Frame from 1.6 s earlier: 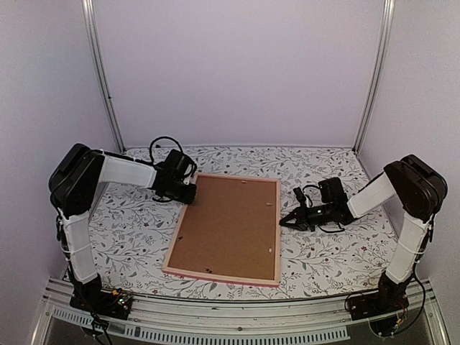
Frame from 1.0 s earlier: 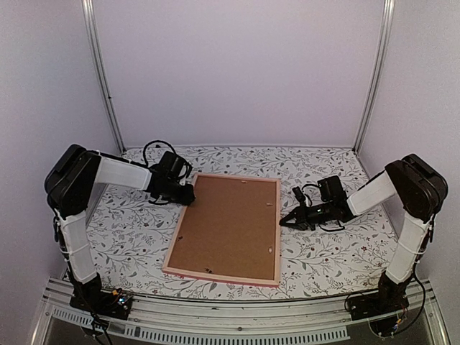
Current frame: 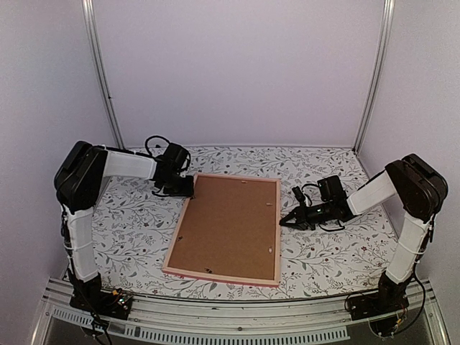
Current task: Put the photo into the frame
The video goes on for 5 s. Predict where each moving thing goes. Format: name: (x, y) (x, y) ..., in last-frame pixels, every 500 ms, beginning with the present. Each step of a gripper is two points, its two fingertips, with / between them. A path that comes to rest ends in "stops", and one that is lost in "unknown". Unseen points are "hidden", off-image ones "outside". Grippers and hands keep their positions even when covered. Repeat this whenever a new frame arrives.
robot's left gripper: (182, 192)/(192, 192) (183, 195)/(192, 196) (186, 198)/(195, 199) (188, 198)/(198, 199) (189, 198)/(200, 198) (191, 196)/(202, 196) (192, 194)/(203, 194) (193, 191)/(200, 191) (193, 190)/(202, 189) (194, 189)/(200, 188) (192, 191)/(198, 190)

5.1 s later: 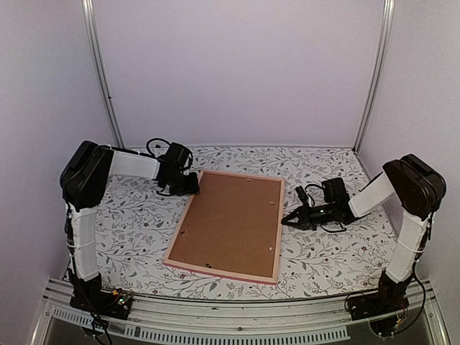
pink wooden picture frame: (231, 224) (231, 224) (231, 224) (231, 224) (242, 226) (248, 226) stops
robot's left gripper: (191, 192)/(198, 190) (183, 200)/(196, 198) (178, 213)/(192, 210) (182, 219)/(193, 216) (191, 227)/(202, 224) (193, 218)/(208, 216) (190, 230)/(209, 234) (183, 230)/(204, 234) (184, 233)/(205, 238) (188, 240)/(205, 245) (190, 241)/(206, 247)
robot's right gripper: (284, 224)/(284, 224) (285, 223)/(285, 223) (285, 223)/(285, 223) (284, 220)/(285, 220) (291, 213)/(299, 217) (295, 216)/(302, 218) (295, 216)/(300, 217) (292, 220)/(299, 221) stops

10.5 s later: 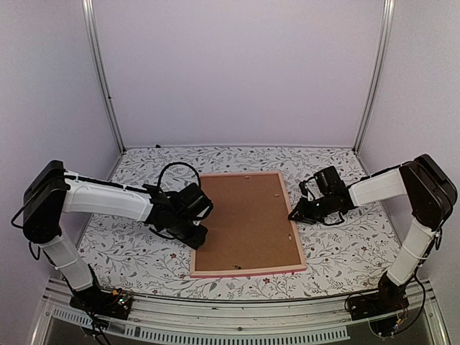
pink wooden picture frame: (244, 225) (244, 225) (243, 225) (243, 224) (242, 224) (242, 224) (240, 229) (240, 233) stops
robot's left gripper: (192, 236)/(203, 242) (193, 237)/(201, 241) (191, 236)/(202, 242) (189, 235)/(199, 240) (190, 237)/(197, 240) (183, 233)/(201, 241) (180, 223)/(198, 226) (189, 220)/(200, 222) (190, 219)/(198, 221) stops
robot's right gripper: (290, 219)/(293, 219) (289, 219)/(293, 220) (289, 219)/(293, 219) (288, 218)/(291, 219) (288, 218)/(291, 219) (287, 218)/(290, 218) (287, 220)/(290, 220) (288, 230)/(295, 231) (278, 211)/(291, 212) (278, 206)/(291, 206) (280, 203)/(290, 203)

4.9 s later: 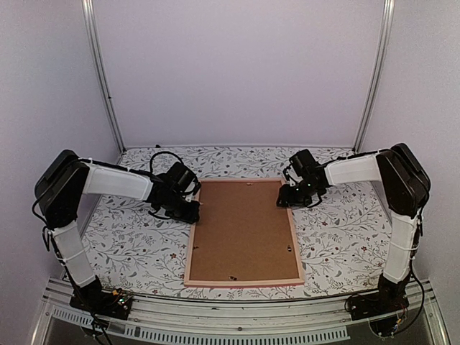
robot's right gripper: (279, 204)/(290, 204) (280, 201)/(289, 202) (279, 198)/(288, 199) (281, 197)/(287, 198) (282, 198)/(286, 198) (282, 198)/(287, 199) (284, 200)/(289, 199) (285, 201)/(292, 200) (288, 200)/(298, 202) (289, 223)/(299, 225) (289, 226)/(296, 228)

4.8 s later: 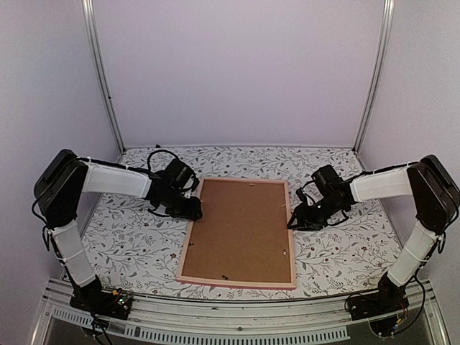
robot's left gripper: (190, 215)/(201, 216) (183, 212)/(198, 213) (181, 224)/(196, 224) (184, 226)/(197, 226) (183, 225)/(197, 225) (182, 225)/(197, 225) (182, 226)/(197, 226) (180, 228)/(196, 227) stops
robot's right gripper: (288, 227)/(298, 228) (288, 222)/(292, 222) (293, 198)/(300, 199) (290, 226)/(303, 226) (282, 244)/(297, 243) (281, 247)/(295, 245) (284, 246)/(294, 245) (284, 246)/(292, 244) (279, 244)/(288, 242) stops

